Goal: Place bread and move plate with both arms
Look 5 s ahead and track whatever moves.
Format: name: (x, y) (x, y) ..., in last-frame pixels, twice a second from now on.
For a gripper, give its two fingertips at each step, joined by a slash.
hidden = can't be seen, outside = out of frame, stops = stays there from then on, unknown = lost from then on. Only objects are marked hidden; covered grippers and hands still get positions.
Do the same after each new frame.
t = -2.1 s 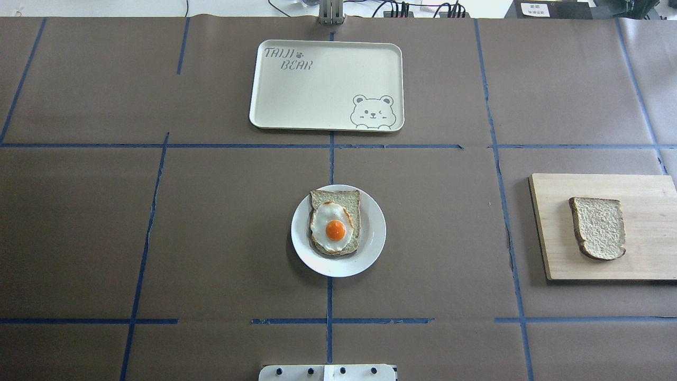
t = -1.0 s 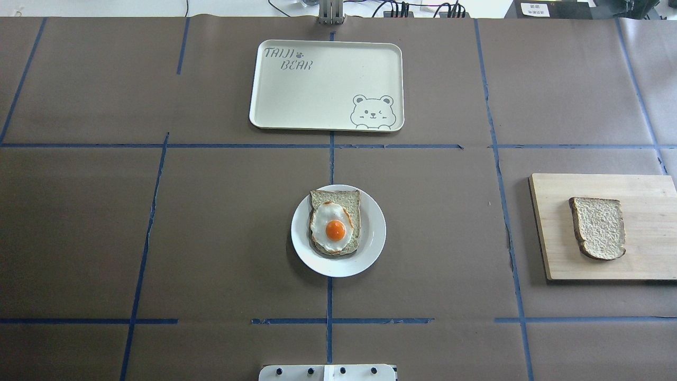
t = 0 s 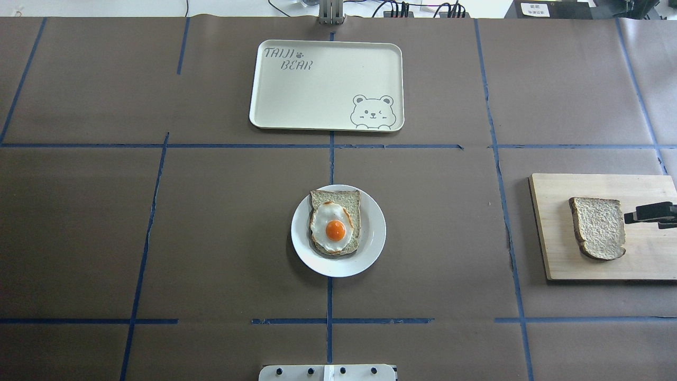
plain bread slice: (598, 228) (598, 228) (598, 228) (593, 228) (588, 228) (569, 226) (540, 223) (461, 211) (383, 198) (342, 207) (334, 219)
robot's right gripper: (626, 219)/(657, 224) (611, 231)/(639, 233) (603, 236)/(629, 237) (602, 237)/(617, 238) (606, 238)/(608, 238) (599, 236)/(601, 236) (568, 223)/(569, 223) (486, 184)/(487, 184) (395, 187)/(396, 188) (358, 218)/(359, 219) (354, 226)/(355, 226)

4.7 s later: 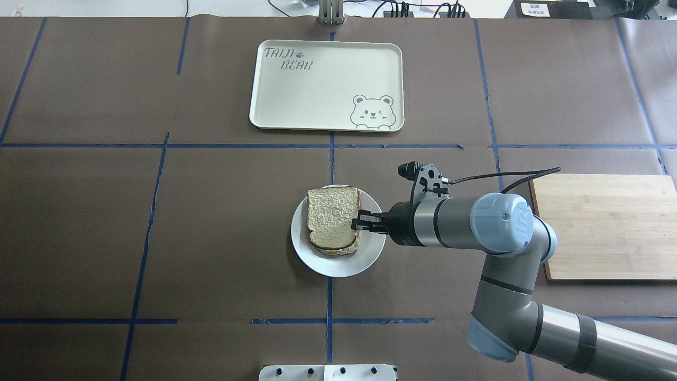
robot's left gripper: outside outside outside outside outside outside (44, 150)/(74, 142) (139, 175)/(165, 159) (222, 214)/(247, 199) (271, 241)/(294, 225) (288, 244)/(308, 231)
robot's right gripper: (353, 224)/(355, 225) (355, 228)/(356, 228) (352, 223)/(367, 226) (379, 187)/(414, 196) (462, 141)/(500, 142) (587, 136)/(623, 124) outside outside stops

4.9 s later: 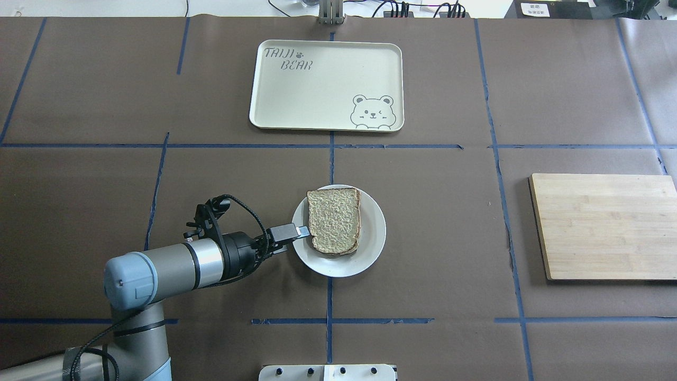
plain bread slice: (334, 220) (334, 220) (334, 220) (339, 218) (343, 215) (347, 213) (332, 172) (323, 107) (319, 75) stops
white round plate: (338, 231) (338, 231) (339, 231) (342, 229) (346, 226) (349, 224) (337, 184) (330, 119) (325, 86) stops
bread slice with fried egg: (335, 222) (335, 222) (335, 222) (339, 220) (343, 219) (347, 217) (333, 177) (325, 114) (321, 82) stops
robot's left gripper: (286, 244)/(307, 230) (290, 245)/(308, 234) (297, 244)/(312, 234) (305, 240)/(309, 237) (308, 238)/(309, 238) (312, 234)/(313, 233) (303, 203)/(304, 201) (298, 137)/(298, 136) (298, 103)/(298, 101) (306, 100)/(307, 99) (303, 104)/(308, 93)

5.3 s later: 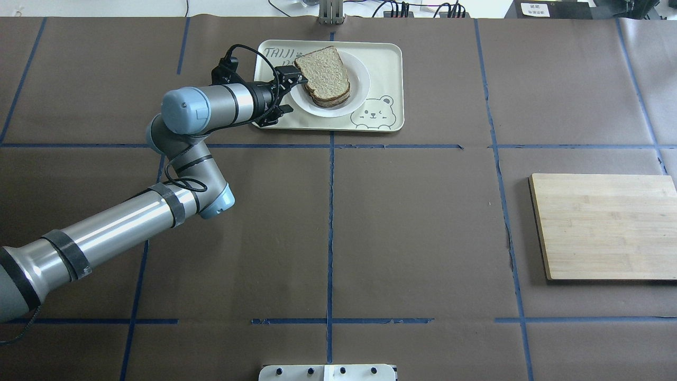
robot's left gripper: (291, 107)/(304, 81) (262, 121)/(290, 99) (197, 133)/(239, 128) (103, 134)/(148, 146) outside/(3, 135) outside outside outside outside stops

